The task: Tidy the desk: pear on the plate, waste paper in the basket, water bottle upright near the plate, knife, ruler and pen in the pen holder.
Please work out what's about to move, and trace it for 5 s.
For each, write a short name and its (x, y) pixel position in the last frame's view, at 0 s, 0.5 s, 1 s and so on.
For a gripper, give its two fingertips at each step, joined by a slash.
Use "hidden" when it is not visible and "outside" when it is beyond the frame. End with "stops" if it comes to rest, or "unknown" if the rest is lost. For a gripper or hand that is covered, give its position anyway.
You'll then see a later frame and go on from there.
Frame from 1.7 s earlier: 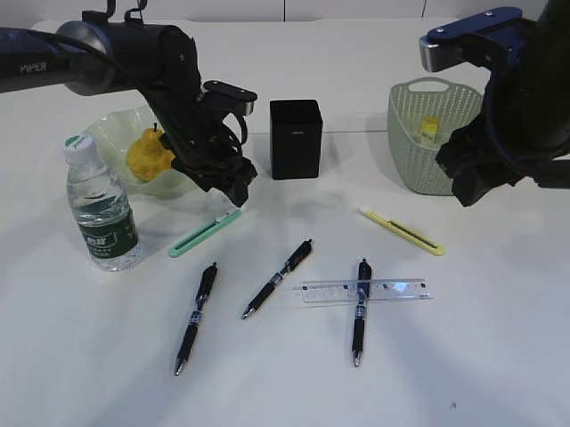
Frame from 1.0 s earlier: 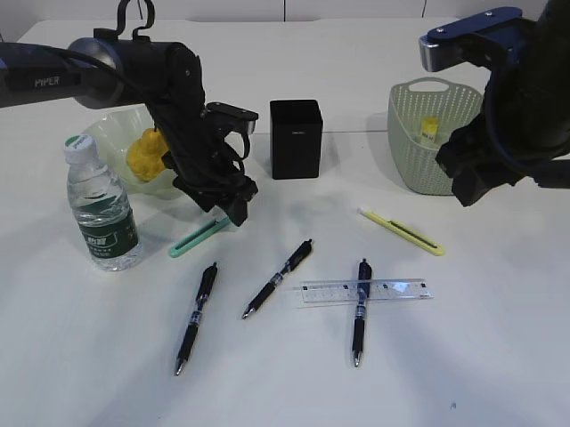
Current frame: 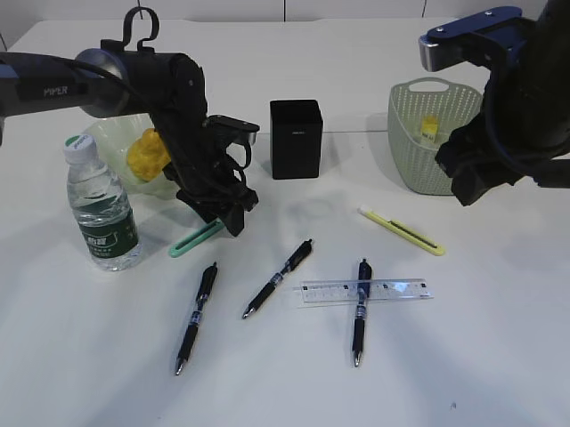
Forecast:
green utility knife: (207, 231) (217, 223) (230, 209) (251, 186) (270, 147) (280, 112) (275, 87) (273, 69) (272, 57) (272, 57) (275, 65)
robot's left gripper: (219, 221)/(239, 229) (225, 224)/(234, 227) (236, 196)/(243, 199) (260, 170)/(267, 172) (288, 120)/(295, 121) (287, 98)/(294, 100) (279, 69)/(287, 71) (276, 50)/(283, 51) (273, 39)/(280, 39) (273, 42)/(280, 42) (277, 46)/(283, 46)

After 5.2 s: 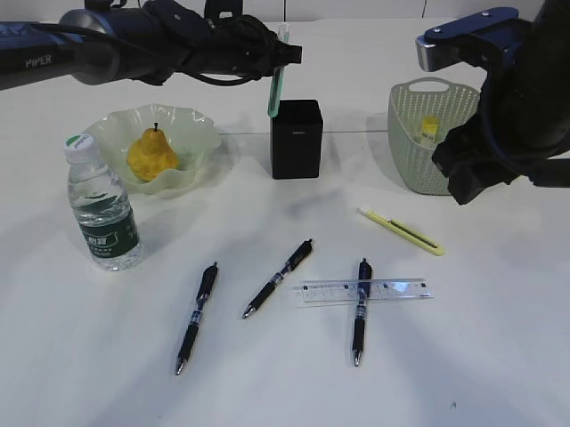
green utility knife: (278, 70) (292, 74) (284, 59) (277, 46) (288, 52) (293, 59) (293, 76) (295, 106) (297, 128) stops
robot's left gripper: (281, 53)/(287, 53) (298, 58)/(303, 59) (279, 45)/(284, 46) (281, 26)/(286, 28) (295, 31)/(300, 34) (298, 41)/(303, 44) (299, 61)/(303, 64) (298, 70)/(303, 73) (295, 68)/(305, 75) (285, 50)/(297, 57) (272, 49)/(284, 55)

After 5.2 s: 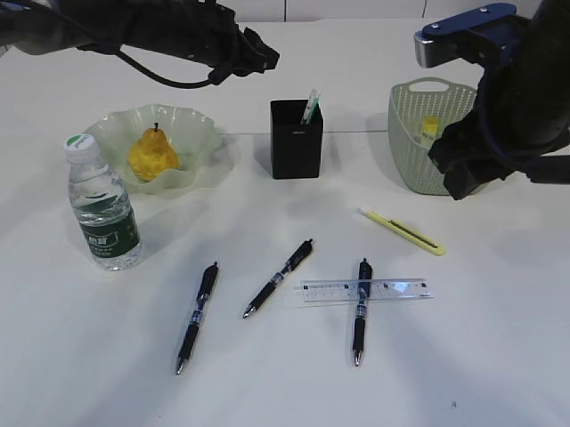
robot's left gripper: (264, 53)/(276, 58) (226, 58)/(240, 62) (176, 48)/(194, 51) (61, 57)/(90, 58) outside outside outside outside stops
robot's right gripper: (456, 190)/(494, 171) (456, 190)/(494, 172) (466, 201)/(505, 182) (471, 206)/(509, 186) (458, 198)/(494, 177) (425, 189)/(455, 168) (380, 197)/(405, 178) (381, 222)/(402, 205) (381, 218)/(401, 201) (376, 224)/(395, 207) (374, 227)/(393, 210)

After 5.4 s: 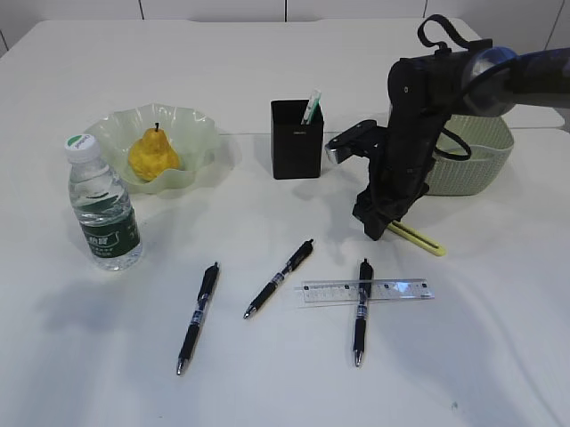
yellow utility knife: (402, 232) (395, 225) (387, 218) (346, 156) (313, 97) (303, 61) (297, 87) (290, 130) stops
robot's right gripper: (374, 235)/(392, 219) (380, 230)/(386, 225) (366, 208)/(372, 204) (321, 133)/(328, 131) (304, 79)/(311, 77) (295, 38)/(303, 36) (294, 73)/(301, 72) (289, 86)/(305, 84) (273, 78)/(292, 75) (314, 60)/(336, 56) (348, 52)/(372, 47)

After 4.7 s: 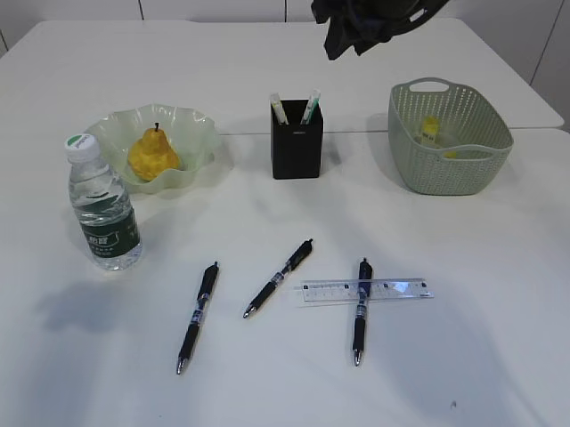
robot's right gripper: (331, 54)/(354, 49) (355, 70)/(379, 64) (378, 171)/(400, 159) (366, 217)/(375, 196) (343, 252)/(339, 226) (334, 270)/(329, 241) (332, 284)/(327, 255) (336, 293)/(328, 263) (338, 302)/(330, 270) (334, 309)/(327, 277) (331, 312)/(325, 281)

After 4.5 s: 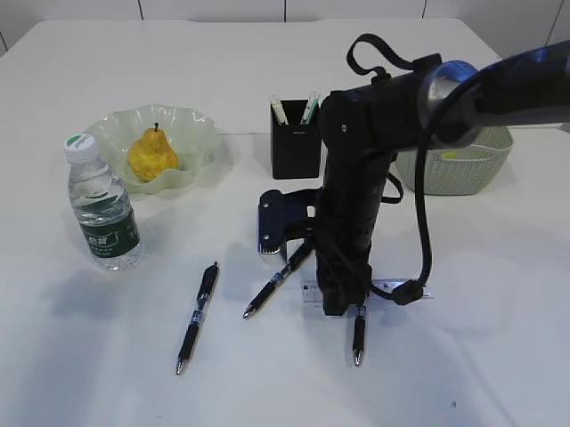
clear plastic ruler: (366, 290) (366, 290) (368, 293) (370, 298) (360, 280) (355, 225) (324, 153) (304, 67) (310, 58) (304, 38) (295, 48)
robot's right gripper: (334, 310)/(327, 278) (331, 312)/(325, 281) (330, 307)/(326, 285) (334, 311)/(329, 290) (319, 290)/(315, 270) (318, 234)/(319, 215) (288, 144)/(295, 127) (278, 43)/(295, 29) (296, 34)/(316, 26) (288, 7)/(308, 3) (282, 32)/(301, 29)

